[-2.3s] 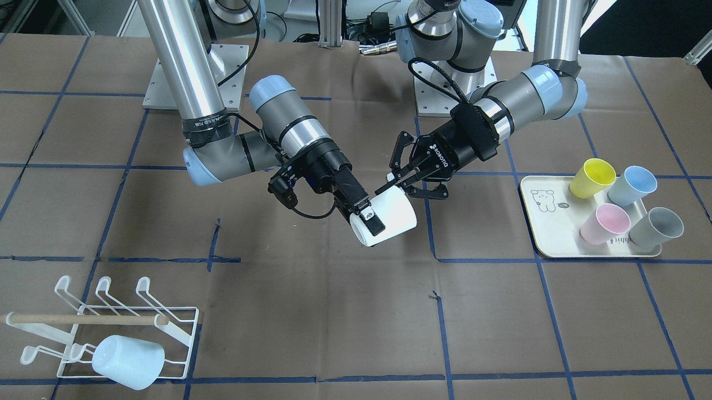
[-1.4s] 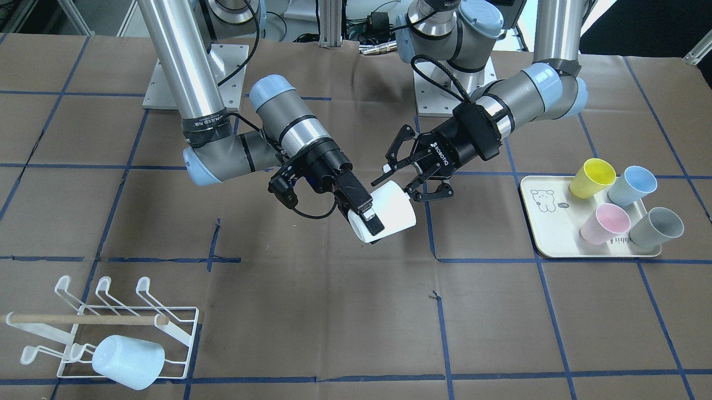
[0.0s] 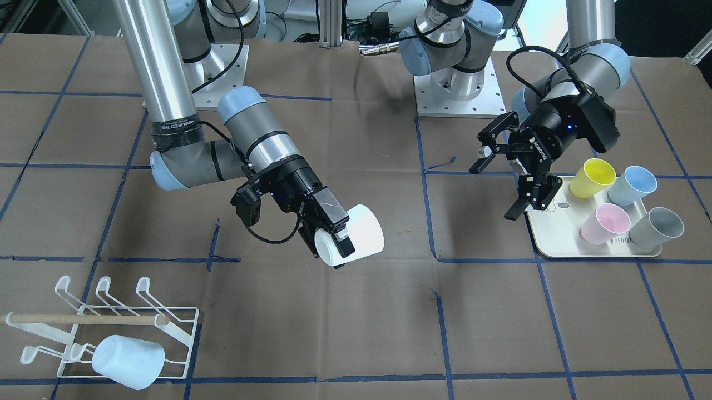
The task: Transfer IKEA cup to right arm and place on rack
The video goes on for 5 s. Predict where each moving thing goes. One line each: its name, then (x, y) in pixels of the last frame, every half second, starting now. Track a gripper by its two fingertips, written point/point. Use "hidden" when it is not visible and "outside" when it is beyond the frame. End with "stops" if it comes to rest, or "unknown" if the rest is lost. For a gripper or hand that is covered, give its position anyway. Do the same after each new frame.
white cup: (349, 236) (284, 270) (200, 300) (89, 327) (25, 342) (4, 347) (6, 349) (14, 351) (23, 354) (34, 357) (45, 361)
robot's left gripper: (507, 218)/(475, 175) (537, 247)/(506, 211) (528, 263)/(493, 247) (502, 220)/(463, 223) (534, 170)/(484, 177) (535, 145)/(483, 149) (520, 144)/(469, 145) (514, 146)/(463, 147) (516, 158)/(464, 158) stops
robot's right gripper: (351, 258)/(341, 268) (303, 286)/(281, 302) (223, 314)/(188, 332) (108, 348)/(63, 363) outside outside outside (9, 376)/outside (22, 376)/outside (27, 375)/outside (34, 368)/outside

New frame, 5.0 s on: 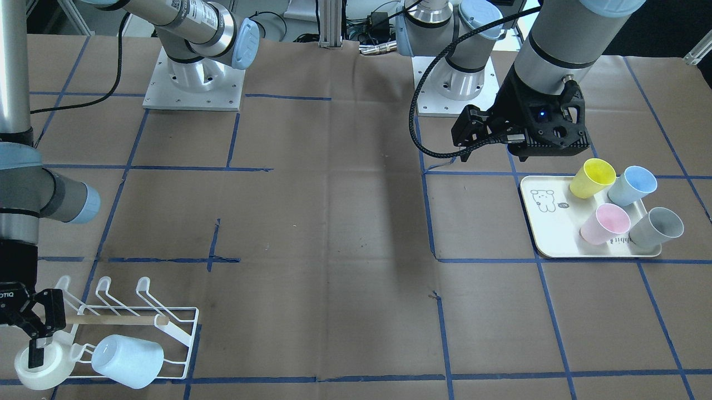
robot's right gripper: (33, 368)/outside (7, 359)/outside (5, 316)/outside (77, 235)/(23, 248) (119, 182)/(67, 190) (164, 162)/(110, 169) (228, 147)/(175, 155) (223, 148)/(169, 148) (222, 140)/(167, 140) stops

